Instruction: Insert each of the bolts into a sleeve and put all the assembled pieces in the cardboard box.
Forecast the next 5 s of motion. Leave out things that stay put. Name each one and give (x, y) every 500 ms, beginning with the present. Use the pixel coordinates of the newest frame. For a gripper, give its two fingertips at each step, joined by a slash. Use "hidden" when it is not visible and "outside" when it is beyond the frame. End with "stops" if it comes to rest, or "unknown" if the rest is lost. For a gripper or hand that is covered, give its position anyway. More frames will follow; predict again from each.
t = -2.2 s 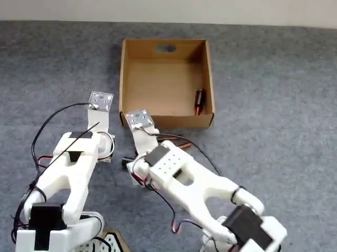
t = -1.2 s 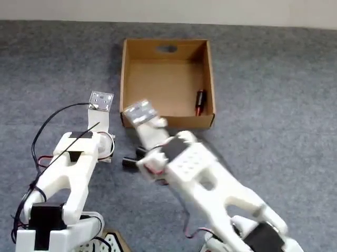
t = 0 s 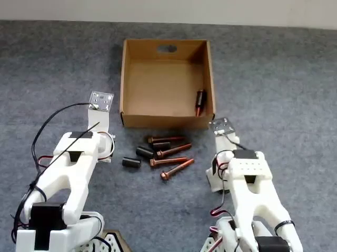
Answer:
copper bolt: (177, 170) (177, 170) (177, 170) (177, 170) (178, 171) (179, 172) (179, 172) hidden hidden hidden (100, 172)
black sleeve: (131, 163) (131, 163) (131, 163) (137, 167) (146, 173) (155, 180) hidden hidden hidden (151, 178) (151, 178)
left gripper: (97, 155)/(103, 156) (97, 155)/(103, 156) (97, 155)/(103, 156) (110, 159)/(116, 160) (131, 164)/(137, 167) (153, 170)/(159, 174) (159, 171)/(170, 182) (162, 173)/(172, 183) (165, 176)/(170, 182) (118, 169)/(122, 175) (84, 169)/(86, 178)
right gripper: (217, 180)/(227, 177) (219, 170)/(230, 167) (221, 160)/(232, 158) (224, 156)/(235, 155) (228, 156)/(239, 156) (231, 156)/(242, 157) (236, 157)/(247, 159) stops

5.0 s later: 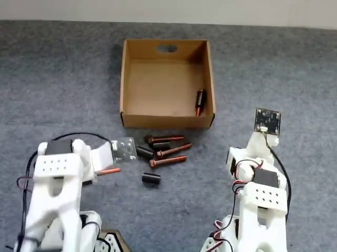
copper bolt: (100, 172) (96, 171) (96, 171) (97, 165) (107, 154) (113, 146) (110, 148) (106, 150) (103, 153) (103, 156) (101, 151)
left gripper: (84, 169)/(86, 178) (64, 147)/(71, 163) (70, 160)/(77, 183) (79, 156)/(85, 163) (92, 144)/(98, 147) (102, 135)/(109, 134) (101, 137)/(109, 136) (101, 138)/(108, 138) (101, 140)/(109, 142) (103, 142)/(111, 145) (101, 138)/(108, 140)

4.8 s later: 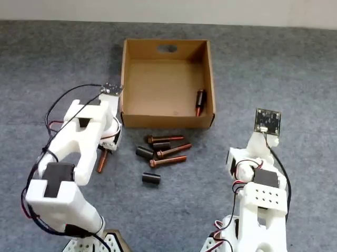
copper bolt: (104, 156) (97, 143) (93, 133) hidden (128, 101) (143, 98) (156, 94) (158, 93) (173, 102) (174, 102) (176, 101)
black sleeve: hidden hidden (189, 134) (173, 134) (169, 137) (168, 132) (168, 128) (177, 125) stops
left gripper: (105, 143)/(112, 145) (96, 130)/(102, 131) (90, 120)/(98, 121) (84, 105)/(92, 106) (112, 96)/(120, 97) (133, 92)/(144, 91) (147, 89)/(158, 88) (149, 88)/(161, 87) (166, 94)/(178, 96) (167, 94)/(179, 96) (169, 93)/(181, 95)
right gripper: (236, 157)/(247, 159) (233, 157)/(244, 159) (192, 138)/(205, 135) (165, 134)/(179, 129) (161, 137)/(175, 132) (160, 131)/(174, 126) (160, 127)/(174, 122) (169, 123)/(183, 119) stops

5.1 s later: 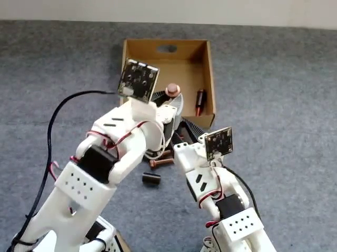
copper bolt: (176, 101) (178, 106) (179, 107) (176, 109) (179, 111) (179, 118) (178, 126) (178, 127) (180, 103) (183, 103) (187, 102)
black sleeve: (177, 125) hidden hidden hidden hidden hidden (177, 125) (178, 127) (179, 103) hidden hidden
left gripper: (169, 92)/(181, 94) (172, 98)/(184, 101) (174, 98)/(185, 102) (172, 100)/(183, 103) (176, 102)/(187, 105) (162, 99)/(176, 103) (140, 95)/(161, 98) (80, 132)/(98, 133) (89, 170)/(97, 172) (87, 174)/(95, 175) (86, 177)/(92, 179)
right gripper: (169, 123)/(183, 119) (169, 123)/(183, 119) (170, 124)/(184, 119) (167, 124)/(181, 120) (170, 124)/(184, 119) (170, 123)/(185, 119) (169, 123)/(184, 119) (169, 123)/(185, 120) (171, 100)/(188, 97) (176, 99)/(191, 97) (182, 98)/(194, 97)

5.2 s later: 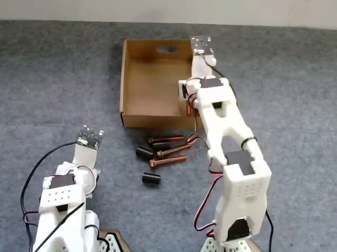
right gripper: (184, 98)/(195, 98) (183, 101)/(195, 101) (184, 100)/(197, 100) (186, 93)/(200, 92) (179, 98)/(193, 95) (164, 143)/(176, 137) (151, 178)/(160, 168) (147, 184)/(155, 174) (147, 184)/(154, 175) (183, 186)/(191, 180) (199, 186)/(209, 181)

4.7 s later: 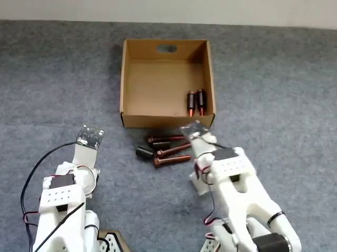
copper bolt: (172, 160) (172, 160) (172, 160) (172, 160) (172, 160) (172, 160) (172, 160) (172, 160) (172, 160) (158, 164) (144, 168)
left gripper: (85, 179)/(91, 181) (85, 179)/(91, 181) (85, 179)/(91, 181) (103, 169)/(113, 171) (121, 159)/(135, 161) (138, 149)/(157, 151) (148, 154)/(168, 157) (154, 159)/(173, 162) (152, 161)/(169, 164) (142, 160)/(154, 161) (132, 159)/(140, 159)
right gripper: (200, 186)/(210, 181) (199, 186)/(209, 181) (200, 185)/(210, 180) (211, 172)/(222, 170) (222, 159)/(235, 160) (233, 145)/(247, 150) stops

